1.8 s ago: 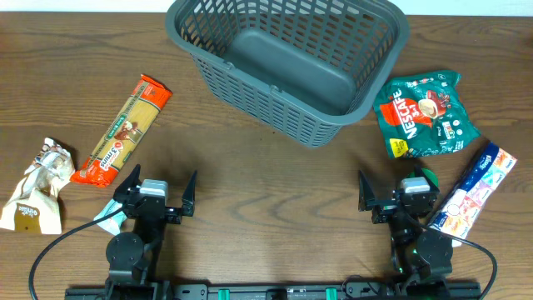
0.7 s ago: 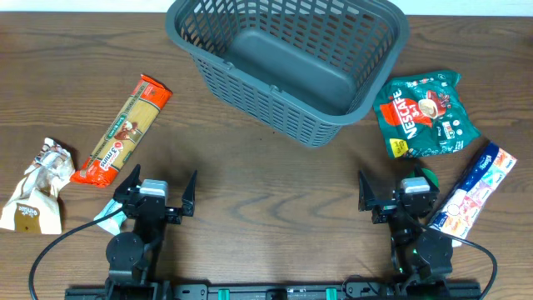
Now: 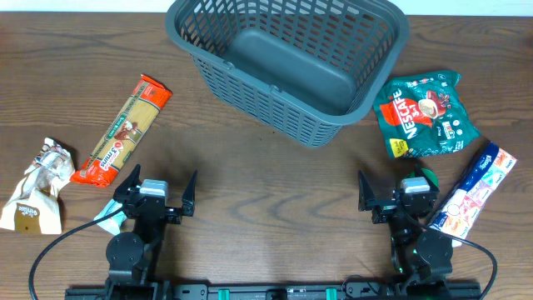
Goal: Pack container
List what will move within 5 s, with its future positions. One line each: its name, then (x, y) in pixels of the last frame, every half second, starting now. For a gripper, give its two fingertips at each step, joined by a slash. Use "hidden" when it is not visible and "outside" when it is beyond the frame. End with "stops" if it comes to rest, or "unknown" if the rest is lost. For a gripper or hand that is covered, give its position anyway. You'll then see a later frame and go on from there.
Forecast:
robot's left gripper: (142, 167)/(187, 173) (142, 167)/(187, 173) (142, 166)/(187, 172) (142, 177)/(186, 178) (121, 189)/(172, 183) (135, 179)/(174, 174) (162, 128)/(163, 128) (178, 62)/(179, 62) (197, 29)/(198, 30) (207, 30)/(207, 30) (211, 40)/(212, 41)
robot's right gripper: (365, 172)/(410, 167) (365, 172)/(410, 167) (364, 172)/(409, 166) (351, 180)/(390, 174) (363, 192)/(407, 191) (364, 192)/(371, 191) (362, 189)/(362, 189) (331, 155)/(331, 155) (331, 148)/(331, 148) (334, 147)/(334, 147) (338, 143)/(338, 143)

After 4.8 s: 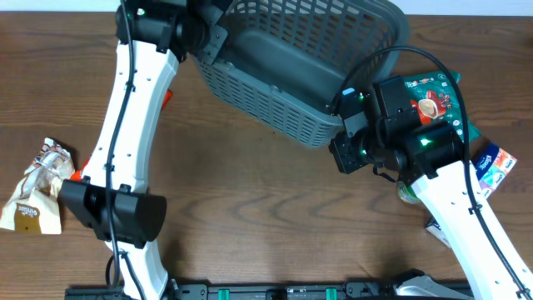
grey plastic basket: (288, 67) (283, 66) (277, 65) (269, 65) (263, 64) stops
robot's left gripper: (211, 36)/(211, 37) (210, 51)/(210, 51) (224, 65)/(224, 66) (233, 85)/(233, 85) (232, 88)/(233, 88) (232, 88)/(233, 88) (223, 63)/(245, 81) (184, 36)/(217, 50) (54, 83)/(106, 77) (58, 112)/(105, 92) (61, 115)/(105, 92)
robot's right gripper: (335, 146)/(335, 146) (341, 136)/(341, 136) (347, 131)/(347, 131) (352, 124)/(352, 124) (352, 121)/(352, 121) (352, 121)/(352, 121) (333, 139)/(366, 133) (344, 154)/(380, 159) (437, 133)/(476, 167) (507, 96)/outside (473, 101)/(518, 108)

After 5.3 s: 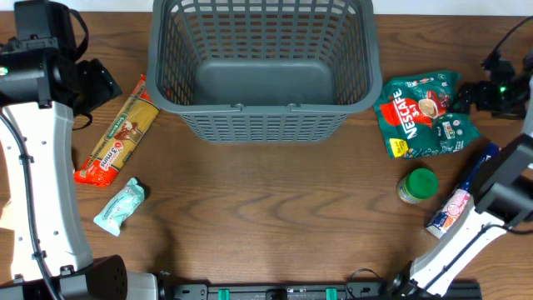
green Nescafe bag: (425, 115) (425, 115) (421, 106) (420, 100) (421, 102) (455, 106) (455, 106) (455, 106) (455, 106) (436, 98) (423, 98)
robot's left gripper: (55, 116)/(99, 90) (45, 120)/(88, 92) (46, 122)/(89, 95) (46, 123)/(89, 96) stops
robot's right gripper: (453, 109)/(491, 114) (441, 111)/(474, 114) (430, 100)/(447, 102) (436, 98)/(436, 98) (444, 99)/(444, 99) (483, 81)/(483, 81) (459, 86)/(503, 89) (485, 90)/(531, 95) (467, 99)/(507, 104) (443, 91)/(474, 100) (427, 99)/(436, 102)

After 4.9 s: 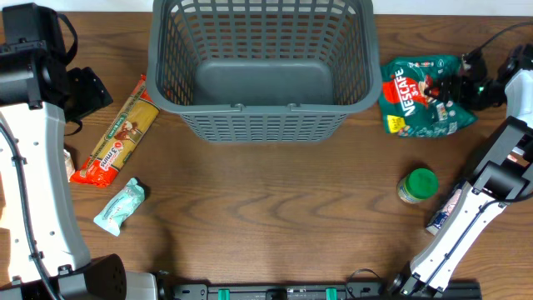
green Nescafe bag: (426, 97) (413, 105) (453, 91) (477, 60) (384, 26) (295, 47) (276, 73) (277, 78) stops
robot's left gripper: (45, 124)/(91, 100) (45, 123)/(92, 100) (46, 121)/(93, 99) (46, 122)/(93, 99) (45, 122)/(93, 100) (22, 133)/(68, 106) (22, 134)/(67, 106) (22, 135)/(68, 108) (20, 125)/(68, 100) (28, 120)/(77, 99) (30, 122)/(79, 100)
robot's right gripper: (428, 95)/(446, 100) (424, 103)/(424, 103) (442, 99)/(443, 99) (505, 52)/(507, 52) outside (298, 26)/(299, 25) (273, 83)/(282, 68) (318, 34)/(364, 15) (468, 87)/(520, 115) (424, 158)/(466, 187) (402, 171)/(437, 198)

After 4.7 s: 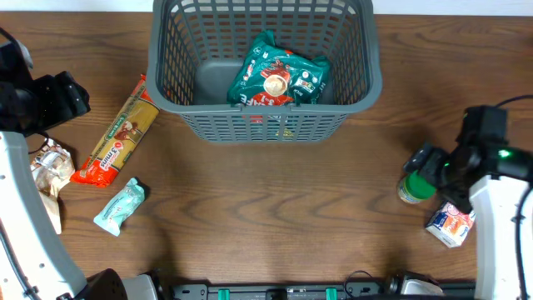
small jar with green lid: (418, 186) (418, 186) (417, 186) (416, 186) (415, 185) (413, 184) (412, 183) (417, 172) (436, 127) (416, 69) (326, 30)
robot's right gripper: (411, 168)/(449, 196) (402, 164)/(436, 190) (395, 168)/(428, 192) (396, 174)/(424, 194) (400, 176)/(421, 191) (400, 177)/(421, 191) (400, 177)/(421, 191) (407, 162)/(428, 177) (427, 120)/(450, 134) (436, 25)/(471, 29) (311, 31)/(337, 5)

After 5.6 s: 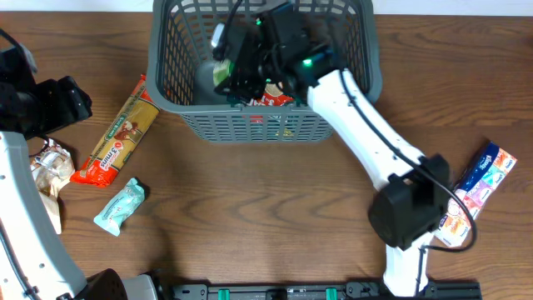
colourful tissue multipack: (471, 194) (471, 194) (471, 194) (471, 194) (471, 194) (471, 194) (471, 194) (472, 193) (447, 120) (395, 51) (261, 67)
robot's right gripper: (220, 88)/(229, 64) (222, 104)/(238, 69) (329, 19)/(378, 9) (480, 54)/(520, 87) (485, 149)/(525, 189) (486, 180)/(512, 219) (467, 177)/(491, 212) (470, 188)/(473, 193) (448, 128)/(453, 132) (350, 34)/(356, 28) (255, 77)/(257, 71)

